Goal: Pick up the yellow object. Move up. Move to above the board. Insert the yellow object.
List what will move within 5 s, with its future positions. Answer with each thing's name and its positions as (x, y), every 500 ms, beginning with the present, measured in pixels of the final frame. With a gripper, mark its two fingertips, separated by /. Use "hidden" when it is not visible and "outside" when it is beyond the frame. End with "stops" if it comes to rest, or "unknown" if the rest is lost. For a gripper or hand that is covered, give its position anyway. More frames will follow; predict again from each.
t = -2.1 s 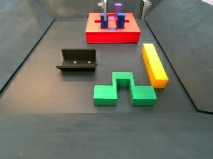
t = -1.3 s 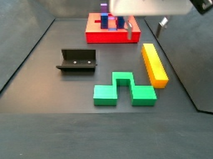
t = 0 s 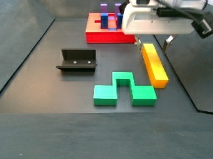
yellow rectangular bar: (154, 65) (154, 65) (154, 65) (154, 65) (154, 65) (154, 65) (154, 65) (156, 65) (157, 63) (160, 55) (172, 22)
gripper: (138, 52)/(162, 52) (137, 57)/(160, 58) (138, 60)/(161, 60) (139, 61)/(162, 61) (139, 62)/(162, 62) (139, 64)/(162, 63) (145, 63)/(156, 63) (147, 63)/(158, 63) (147, 63)/(158, 63) (150, 53)/(161, 52) (160, 20)/(174, 20)

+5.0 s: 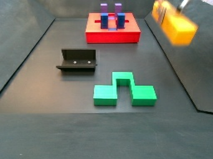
yellow rectangular bar: (172, 22) (191, 1) hidden hidden hidden hidden hidden (109, 2) (110, 7) (115, 8) (115, 7)
gripper: (160, 20)/(174, 20) outside outside outside outside outside outside outside (104, 5)/(112, 5) (110, 5)/(118, 4) (109, 5)/(117, 5)

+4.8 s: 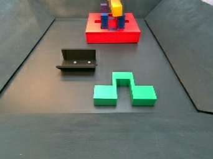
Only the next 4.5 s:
yellow rectangular bar: (116, 7) (115, 7) (114, 8) (113, 8) (111, 9) (110, 10) (111, 14) (111, 16) stops
gripper: (110, 5)/(118, 5) (108, 6)/(115, 5) (108, 7)/(115, 6) (108, 9)/(116, 8) (106, 8)/(114, 7) (106, 11)/(113, 10) (107, 14)/(114, 13) (107, 16)/(114, 15) stops

